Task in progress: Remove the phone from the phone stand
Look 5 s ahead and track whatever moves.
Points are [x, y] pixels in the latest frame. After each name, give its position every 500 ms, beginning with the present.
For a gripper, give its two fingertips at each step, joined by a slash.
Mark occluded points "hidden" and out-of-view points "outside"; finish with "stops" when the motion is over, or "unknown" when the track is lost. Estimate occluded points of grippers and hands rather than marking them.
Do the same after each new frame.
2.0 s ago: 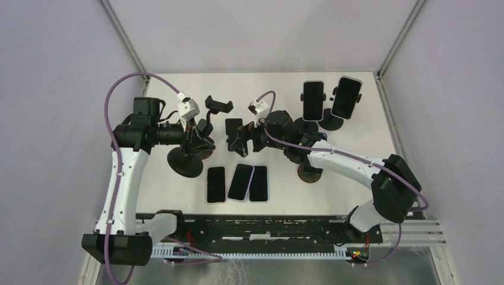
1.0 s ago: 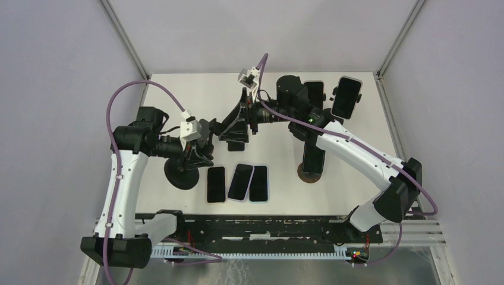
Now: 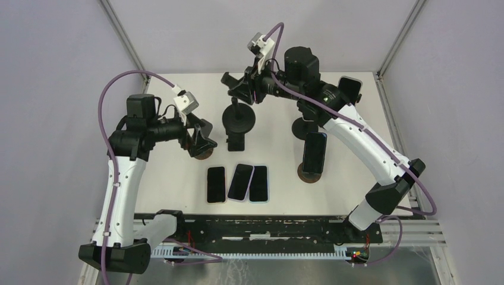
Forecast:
black round-base clamp stand: [238, 107] [250, 96] [247, 99] stops
black round-base clamp stand: [308, 117] [308, 117] [308, 117] [308, 117] [308, 117] [308, 117] [308, 117] [308, 117] [306, 118] [302, 117] [294, 117]
black phone with pale pink case: [313, 101] [313, 101] [313, 101] [313, 101] [313, 101] [313, 101] [313, 101] [313, 101] [308, 102] [303, 103] [292, 103]
robot's left gripper: [206, 124]/[217, 143] [204, 126]/[216, 144] [205, 130]/[217, 147] [206, 133]/[217, 150] [207, 134]/[218, 150] [207, 136]/[218, 153] [209, 138]/[218, 155] stops
robot's right gripper: [230, 90]/[235, 83] [244, 75]/[250, 71] [235, 84]/[241, 81] [236, 85]/[242, 82] [234, 87]/[250, 79] [269, 65]/[290, 55] [298, 84]/[320, 78] [300, 85]/[321, 79] [305, 82]/[311, 81] [298, 90]/[306, 88] [290, 92]/[292, 91]

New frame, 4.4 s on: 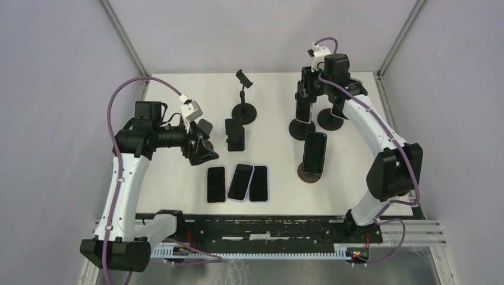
black round-base clamp stand: [302, 117] [299, 117] [261, 116] [226, 137] [204, 152] [199, 156] [198, 158] [196, 161] [201, 159] [197, 166] [194, 172]
black phone with pale pink case: [304, 102] [295, 104] [272, 100] [245, 113] [227, 126] [221, 133] [222, 138] [223, 143] [229, 144] [253, 108] [275, 76]
robot's left gripper: [210, 137]/[219, 155] [211, 138]/[219, 155] [214, 136]/[220, 154] [213, 128]/[220, 151] [215, 131]/[220, 154] [217, 150]/[217, 155] [216, 157]/[216, 162] [214, 161]/[214, 165] [218, 158]/[218, 162] [218, 158]/[218, 162] [213, 172]/[213, 176]
robot's right gripper: [298, 89]/[307, 87] [291, 91]/[293, 91] [271, 86]/[273, 85] [243, 95]/[243, 94] [218, 113]/[218, 113] [216, 115]/[216, 114] [215, 123]/[214, 116] [217, 126]/[217, 125] [229, 122]/[228, 121] [242, 111]/[242, 110] [287, 58]/[288, 56]

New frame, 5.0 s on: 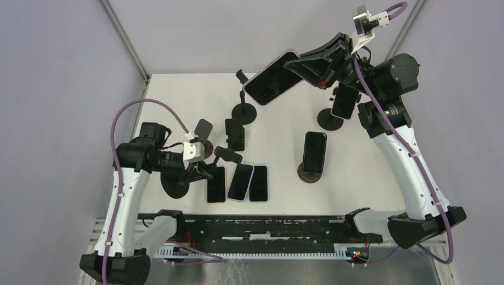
black round-base clamp stand: [194, 172] [195, 161] [195, 154] [195, 154] [195, 154] [195, 154] [195, 154] [195, 162] [198, 163] [212, 153] [254, 122]
black phone with pale pink case: [275, 78] [273, 134] [273, 167] [276, 172] [279, 181] stops
robot's left gripper: [213, 171]/[213, 176] [214, 150]/[215, 154] [214, 149]/[215, 153] [214, 149]/[215, 153] [214, 151]/[215, 154] [214, 151]/[215, 155] [214, 150]/[215, 154] [214, 159]/[215, 163] [215, 161]/[216, 165] [215, 138]/[221, 160] [212, 130]/[220, 152]
robot's right gripper: [287, 60]/[288, 58] [268, 145]/[269, 144] [266, 156]/[268, 155] [271, 157]/[272, 156] [271, 168]/[272, 167] [270, 167]/[283, 160] [255, 133]/[271, 121] [239, 141]/[242, 124] [220, 149]/[222, 142] [227, 141]/[231, 134] [262, 106]/[268, 100]

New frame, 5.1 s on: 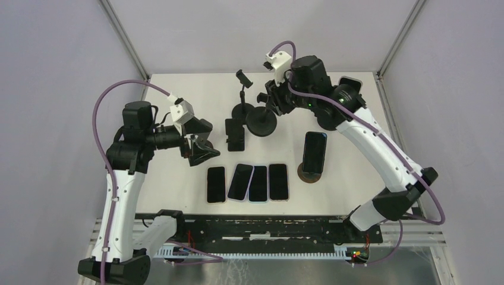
black round-base clamp stand: [264, 116] [269, 112] [274, 108] stops
black phone with dark case: [314, 153] [314, 153] [314, 153] [314, 153] [314, 153] [313, 150] [306, 145] [295, 138] [274, 131] [257, 131] [261, 128]
phone stand with round wooden base: [311, 165] [311, 165] [311, 165] [311, 165] [311, 165] [307, 164] [305, 157] [300, 150] [277, 144] [259, 145] [261, 143]
robot's right gripper: [268, 104]/[274, 98] [272, 101]/[278, 97] [271, 95]/[283, 88] [278, 89]/[300, 81] [307, 151]/[330, 148] [305, 161]/[327, 159] [303, 153]/[311, 152] [295, 145]/[297, 144] [275, 135]/[277, 135] [256, 136]/[257, 135] [257, 132]/[267, 129]

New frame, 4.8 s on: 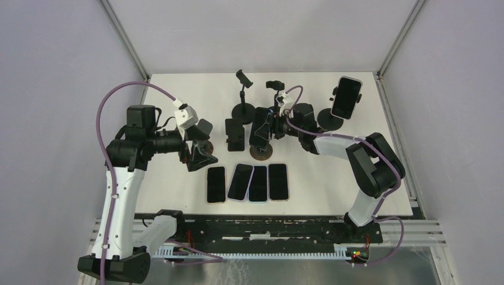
black phone with dark case: [261, 128] [261, 129] [258, 128] [267, 125] [291, 167] [300, 184] stops
robot's right gripper: [255, 133]/[264, 129] [260, 121]/[271, 118] [258, 113]/[259, 113] [268, 109]/[269, 109] [301, 170]/[302, 170] [297, 166]/[299, 167] [299, 147]/[313, 150] [341, 75]/[364, 81] [345, 74]/[365, 79] [337, 84]/[351, 87] [343, 85]/[345, 86]

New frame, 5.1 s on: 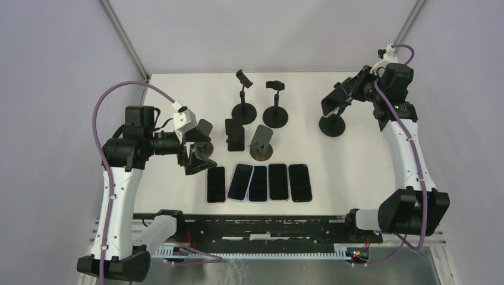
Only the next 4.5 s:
black phone with clear case: [338, 98] [334, 78] [298, 93] [243, 128] [221, 146] [217, 146] [220, 145] [227, 132] [255, 92] [304, 112]
black round-base clamp stand: [334, 114] [321, 91] [275, 104] [216, 149] [194, 166] [209, 162] [212, 164] [211, 164] [203, 172] [205, 168]
robot's left gripper: [211, 140]/[217, 163] [214, 137]/[219, 158] [215, 128]/[219, 153] [211, 122]/[217, 148] [211, 130]/[217, 156] [215, 145]/[215, 147] [215, 149]/[215, 149] [214, 148]/[214, 148] [210, 163]/[210, 163] [210, 157]/[210, 157]
robot's right gripper: [343, 84]/[345, 85] [343, 59]/[345, 60] [308, 71]/[309, 71] [242, 107]/[241, 107] [215, 126]/[214, 125] [212, 127]/[211, 125] [213, 125]/[213, 124] [218, 119]/[218, 117] [256, 68]/[255, 66] [302, 103]/[304, 103]

